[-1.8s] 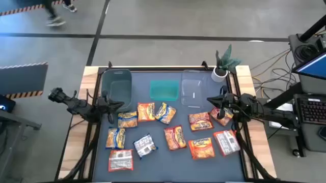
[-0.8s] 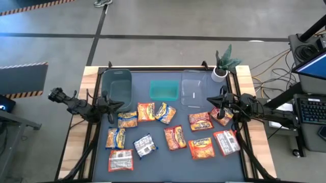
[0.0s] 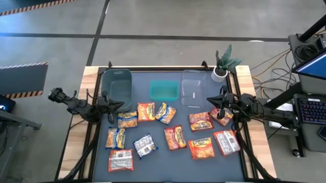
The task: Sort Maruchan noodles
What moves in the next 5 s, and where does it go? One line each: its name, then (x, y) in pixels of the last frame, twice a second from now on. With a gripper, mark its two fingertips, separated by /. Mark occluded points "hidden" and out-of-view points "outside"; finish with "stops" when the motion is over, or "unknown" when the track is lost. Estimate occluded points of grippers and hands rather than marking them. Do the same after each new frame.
robot's left gripper: (124, 103)/(124, 103) (124, 103)/(124, 103) (121, 98)/(121, 98) (119, 96)/(119, 96) (118, 94)/(118, 94) (116, 90)/(116, 90) (116, 90)/(116, 90) (118, 94)/(118, 94) (116, 92)/(116, 92) (113, 89)/(113, 89) (112, 88)/(112, 88)
robot's right gripper: (205, 100)/(205, 100) (205, 100)/(205, 100) (208, 95)/(208, 95) (199, 90)/(199, 90) (179, 97)/(179, 97) (170, 98)/(170, 98) (160, 101)/(160, 101) (152, 105)/(152, 105) (147, 111)/(147, 111) (148, 117)/(148, 117) (145, 116)/(145, 115)

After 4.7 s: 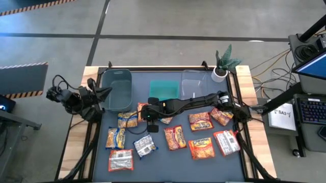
robot's right gripper: (147, 116)/(147, 116) (144, 118)/(145, 114) (146, 122)/(146, 116) (138, 123)/(138, 117) (149, 123)/(149, 118) (148, 125)/(149, 119) (147, 125)/(147, 119) (145, 123)/(145, 118) (147, 121)/(147, 116) (147, 118)/(147, 117) (144, 121)/(144, 121)

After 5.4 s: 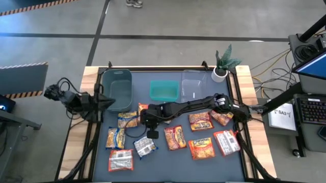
orange Maruchan noodle packet: (146, 112) (146, 112) (146, 112) (146, 112) (146, 115) (146, 117) stops
robot's left gripper: (116, 101)/(116, 101) (136, 112)/(136, 112) (141, 118)/(141, 118) (145, 119)/(145, 119) (146, 120)/(146, 120) (149, 128)/(149, 128) (142, 120)/(142, 120) (143, 123)/(143, 123) (138, 123)/(138, 123) stops
robot's right gripper: (147, 125)/(147, 125) (155, 128)/(155, 128) (158, 120)/(158, 120) (152, 116)/(152, 116) (153, 118)/(153, 118) (155, 120)/(155, 120) (153, 122)/(156, 118) (150, 119)/(155, 114) (150, 118)/(155, 113) (148, 118)/(153, 114) (147, 119)/(152, 115)

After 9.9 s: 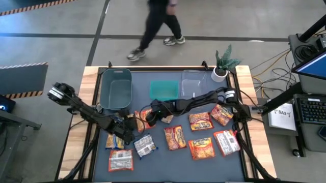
orange Maruchan noodle packet: (145, 120) (149, 115) (153, 112) (154, 111) (154, 111) (154, 112) (154, 112) (152, 112) (151, 112) (152, 111) (157, 102)
robot's left gripper: (138, 123)/(138, 123) (137, 118)/(137, 118) (137, 115)/(137, 115) (145, 116)/(145, 116) (146, 117)/(146, 117) (146, 117)/(146, 117) (145, 117)/(145, 117) (145, 117)/(145, 117) (146, 117)/(146, 117) (147, 114)/(147, 114) (140, 104)/(140, 104)
robot's right gripper: (148, 117)/(149, 116) (152, 111)/(153, 110) (160, 105)/(161, 105) (161, 110)/(163, 107) (157, 112)/(163, 107) (154, 112)/(160, 107) (156, 113)/(162, 109) (152, 113)/(158, 110) (152, 112)/(155, 111) (153, 111)/(155, 109) (160, 104)/(161, 103)

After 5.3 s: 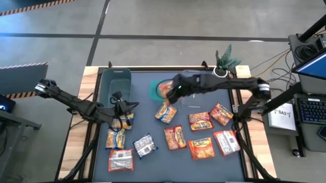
orange Maruchan noodle packet: (166, 91) (196, 84) (195, 84) (192, 81) (191, 83) stops
robot's left gripper: (139, 103)/(139, 103) (139, 103)/(139, 103) (139, 103)/(139, 103) (139, 103)/(139, 103) (139, 103)/(139, 103) (140, 103)/(140, 103) (140, 103)/(140, 103) (146, 116)/(146, 116) (155, 121)/(155, 121) (161, 118)/(161, 120) (160, 119)/(160, 124)
robot's right gripper: (172, 92)/(174, 91) (198, 82)/(200, 81) (192, 82)/(192, 81) (190, 80)/(190, 78) (190, 81)/(190, 78) (191, 77)/(191, 75) (184, 84)/(185, 82) (173, 116)/(173, 114) (170, 122)/(170, 120) (181, 116)/(181, 114) (185, 116)/(185, 114)

